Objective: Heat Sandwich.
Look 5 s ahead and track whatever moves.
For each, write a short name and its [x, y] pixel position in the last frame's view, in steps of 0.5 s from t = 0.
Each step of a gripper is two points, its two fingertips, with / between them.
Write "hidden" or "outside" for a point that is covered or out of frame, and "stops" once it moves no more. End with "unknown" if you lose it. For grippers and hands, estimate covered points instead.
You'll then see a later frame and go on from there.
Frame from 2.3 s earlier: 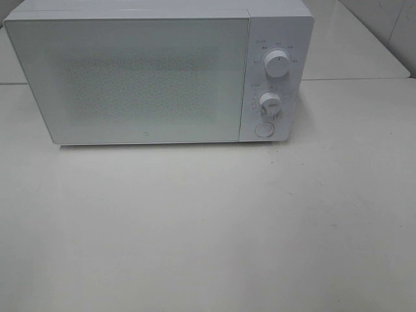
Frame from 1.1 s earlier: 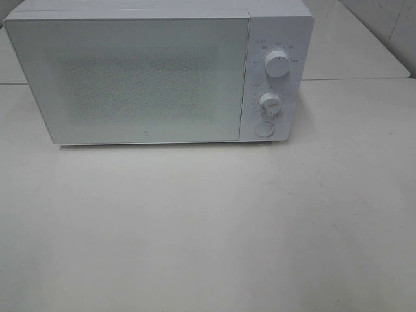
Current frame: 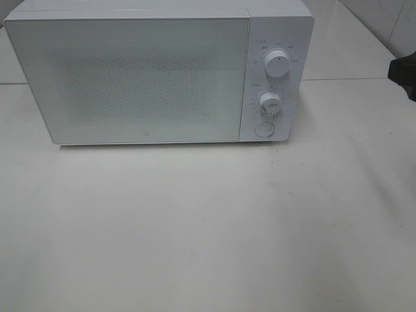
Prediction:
black robot gripper: outside [403, 81]/[410, 81] [345, 101]/[353, 101] [303, 125]/[310, 125] [274, 139]/[282, 139] [270, 136]/[277, 137] [279, 129]/[283, 133] [287, 136]/[288, 143] [280, 154]/[280, 161] [272, 142]/[272, 148] [267, 135]/[267, 141]

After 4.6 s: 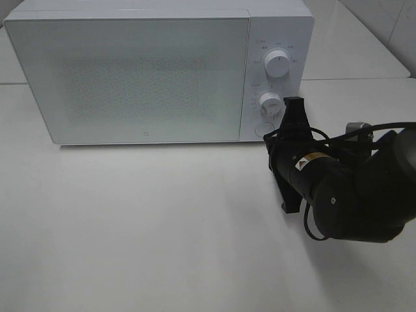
white microwave door: [138, 81] [138, 81] [138, 81] [138, 81] [138, 81] [115, 106] [92, 131] [69, 148] stops
black robot gripper: [268, 136]/[268, 143] [266, 134]/[266, 140] [263, 128]/[263, 134] [262, 128]/[262, 134] [263, 126]/[263, 132] [262, 126]/[262, 132] [260, 126]/[260, 131] [260, 125]/[260, 131] [262, 124]/[262, 130] [268, 128]/[268, 135] [257, 138]/[261, 144]

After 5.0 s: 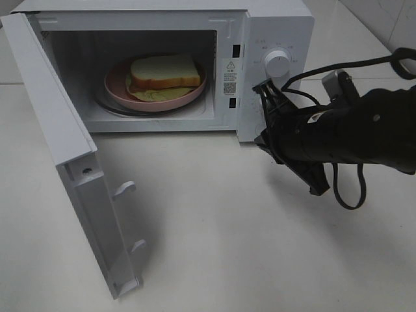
black robot gripper: [257, 138]/[261, 144] [270, 172]/[274, 178] [282, 198]/[287, 205] [290, 192]/[294, 200] [296, 188]/[298, 196] [302, 200]/[303, 204] [286, 182]/[287, 187] [249, 147]/[250, 152] [214, 127]/[214, 136] [187, 111]/[185, 124] [174, 106]/[172, 122]

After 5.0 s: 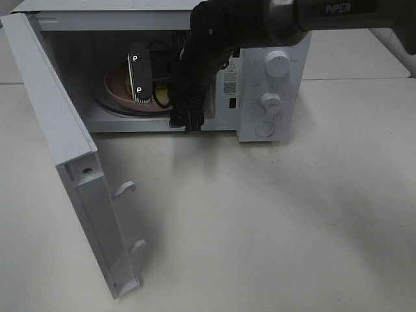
pink plate with sandwich: [156, 83] [156, 83] [156, 83] [156, 83] [157, 83] [160, 84] [158, 87] [155, 96] [156, 98] [158, 100] [170, 103]
black robot gripper: [174, 106]/[172, 122] [166, 101]/[162, 118] [163, 100]/[160, 119] [162, 102]/[159, 117] [163, 104]/[161, 111] [166, 105]/[165, 110] [168, 107]/[167, 113] [174, 113]/[172, 118] [181, 114]/[178, 119] [189, 115]/[186, 121] [206, 119]/[203, 125]

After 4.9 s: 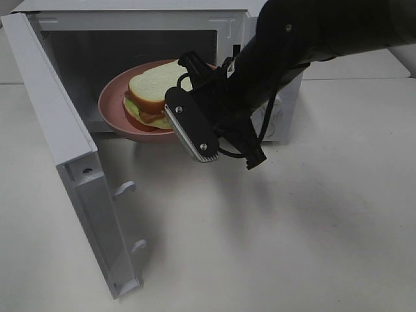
pink plate with sandwich: [164, 101] [192, 111] [226, 131] [259, 151] [317, 147] [363, 133] [411, 129] [415, 150] [415, 158] [415, 165] [415, 173]
black robot gripper: [200, 116]/[197, 122] [233, 130]/[229, 136] [270, 157]/[266, 164] [307, 184]/[303, 192] [364, 181]/[361, 190] [401, 163]/[399, 171] [415, 159]/[415, 166] [408, 175]/[407, 183] [393, 175]/[395, 183] [395, 181]/[395, 189] [396, 187]/[396, 195]

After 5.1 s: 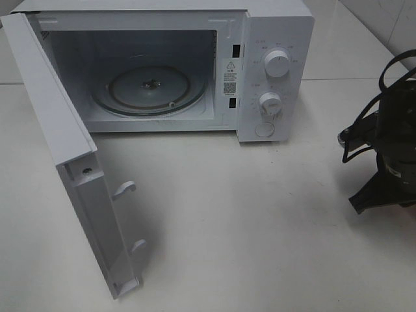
pink plate with sandwich: [415, 174] [415, 183] [415, 191] stops
black robot gripper: [396, 188]/[396, 196] [395, 194]/[394, 202] [394, 201]/[391, 209] [389, 195]/[380, 205] [384, 189]/[369, 202] [401, 183]/[384, 196] outside outside outside outside outside

